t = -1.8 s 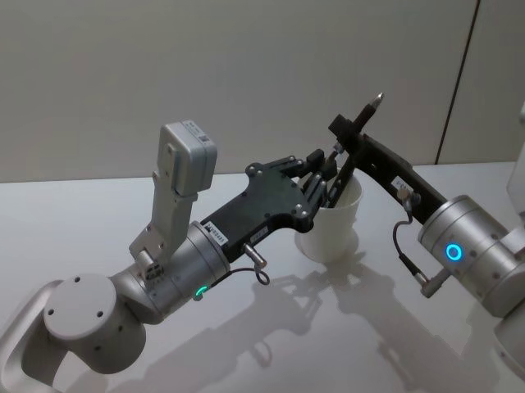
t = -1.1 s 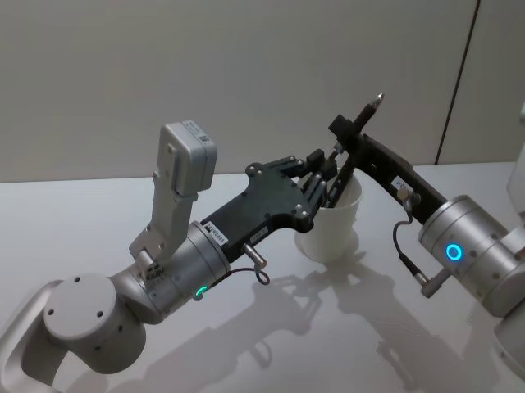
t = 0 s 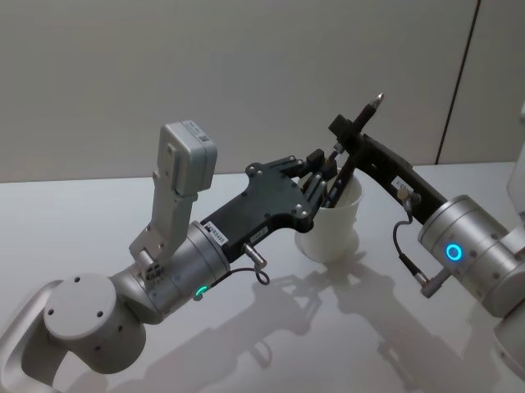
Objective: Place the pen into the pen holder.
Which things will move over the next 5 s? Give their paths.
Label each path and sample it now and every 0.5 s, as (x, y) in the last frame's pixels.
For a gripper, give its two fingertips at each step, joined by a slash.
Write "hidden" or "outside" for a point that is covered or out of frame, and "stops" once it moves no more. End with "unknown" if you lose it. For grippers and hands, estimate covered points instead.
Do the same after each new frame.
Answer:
black pen with silver tip: (341, 145) (341, 145) (343, 145) (349, 143) (354, 142) (360, 140) (372, 137) (380, 132) (385, 126) (377, 128) (360, 138)
left gripper: (320, 155)/(332, 165) (320, 155)/(332, 165) (317, 149)/(338, 166) (312, 146)/(344, 171) (307, 142)/(349, 175) (302, 139)/(355, 179) stops
right gripper: (336, 126)/(342, 120) (336, 126)/(342, 120) (336, 126)/(343, 120) (342, 124)/(349, 117) (348, 122)/(355, 115) (354, 120)/(362, 113) (365, 117)/(375, 112) (372, 111)/(384, 107) (376, 104)/(390, 100) (369, 105)/(383, 100) (351, 113)/(365, 109)

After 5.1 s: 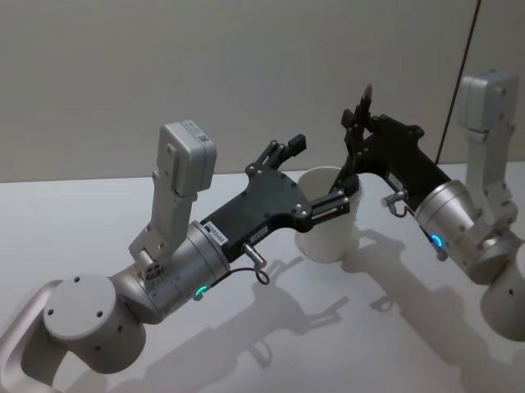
black pen with silver tip: (356, 140) (341, 151) (331, 168) (311, 200) stops
left gripper: (302, 139)/(355, 179) (302, 139)/(355, 179) (302, 139)/(355, 179) (302, 139)/(355, 179) (302, 139)/(355, 179) (302, 139)/(355, 179) (301, 139)/(354, 179) (294, 139)/(348, 177) (287, 139)/(341, 175) (275, 139)/(331, 173) (246, 137)/(302, 168)
right gripper: (347, 115)/(361, 111) (331, 126)/(345, 121) (321, 139)/(341, 131) (307, 147)/(347, 131) (303, 153)/(355, 130) (316, 149)/(369, 129) (346, 144)/(402, 128) (367, 153)/(425, 137) (389, 161)/(448, 145) (406, 169)/(466, 154) (405, 176)/(464, 160)

